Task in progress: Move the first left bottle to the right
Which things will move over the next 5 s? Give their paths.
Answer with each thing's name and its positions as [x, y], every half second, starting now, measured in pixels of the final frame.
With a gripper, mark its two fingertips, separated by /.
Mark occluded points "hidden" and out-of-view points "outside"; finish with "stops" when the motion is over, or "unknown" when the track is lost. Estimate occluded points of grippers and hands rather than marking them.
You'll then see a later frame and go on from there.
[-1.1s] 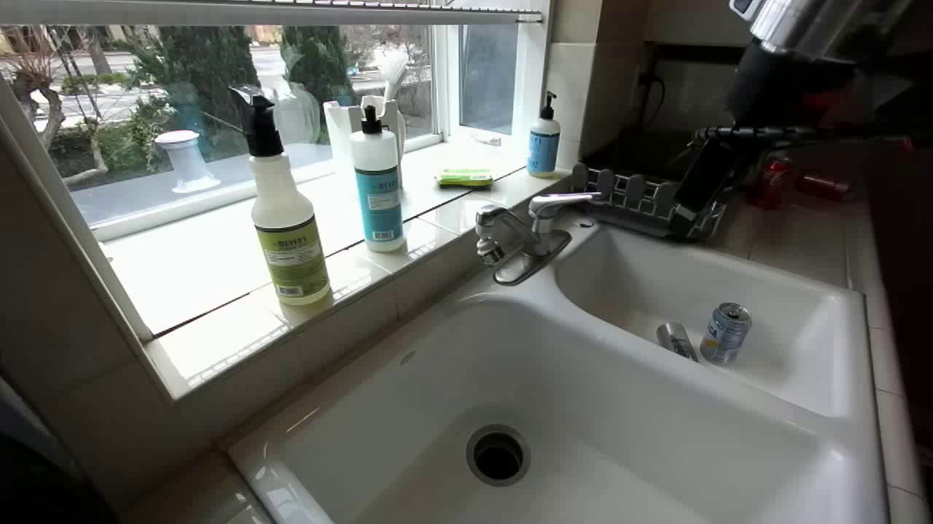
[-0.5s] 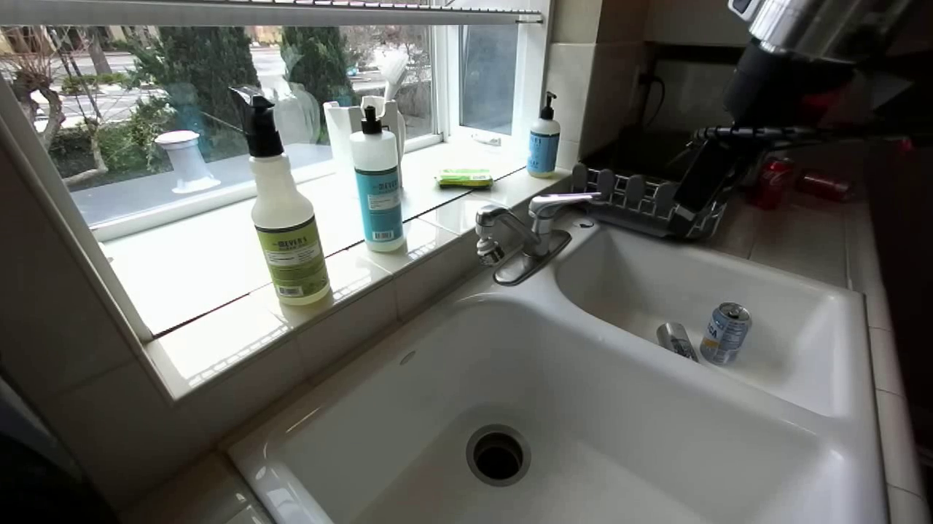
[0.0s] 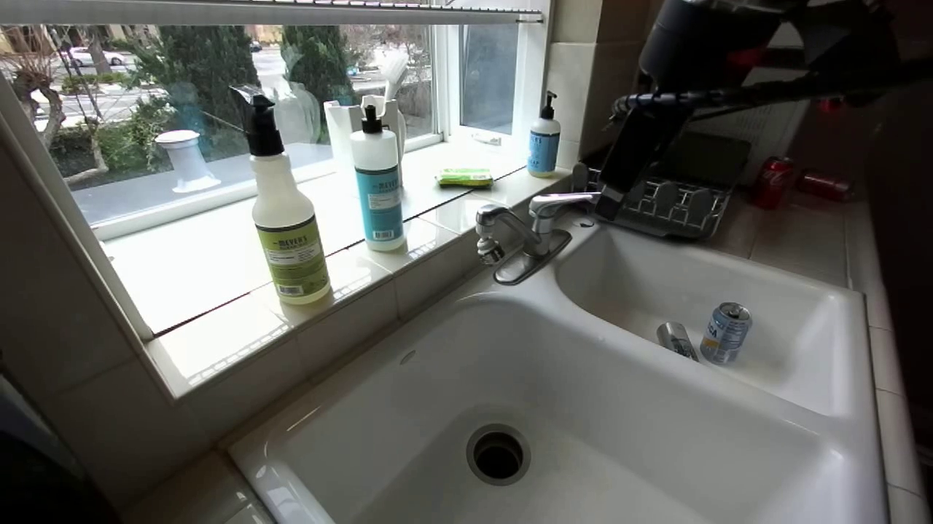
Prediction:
spray bottle with green label: [284, 213] [284, 213] [284, 213] [284, 213] [284, 213] [284, 213] [284, 212] [284, 211] [286, 169] [344, 129] [423, 92]
black robot gripper: [604, 218]/[627, 176] [481, 207]/[521, 165] [421, 196]/[462, 154] [352, 180]/[402, 144] [281, 175]/[341, 143] [255, 175]/[321, 148] [256, 174]/[303, 156] [258, 171]/[295, 157] [257, 120]/[294, 108] [311, 69]/[349, 59] [390, 34]/[427, 22]

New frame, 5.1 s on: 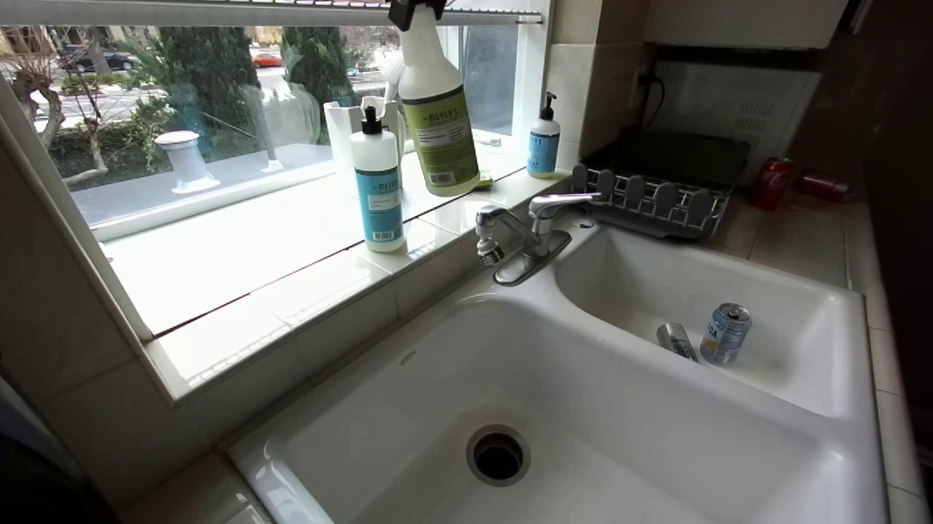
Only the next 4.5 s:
spray bottle with green label: [433, 87] [430, 104] [428, 121] [426, 136] [428, 148] [429, 160] [431, 167] stops
black robot gripper: [401, 29]/[437, 17] [404, 52]/[437, 41] [406, 75]/[436, 65] [408, 96]/[436, 87] [408, 109]/[437, 99] [407, 123]/[438, 112] [401, 114]/[444, 101] [405, 74]/[464, 60] [423, 66]/[487, 47] [432, 74]/[496, 52]

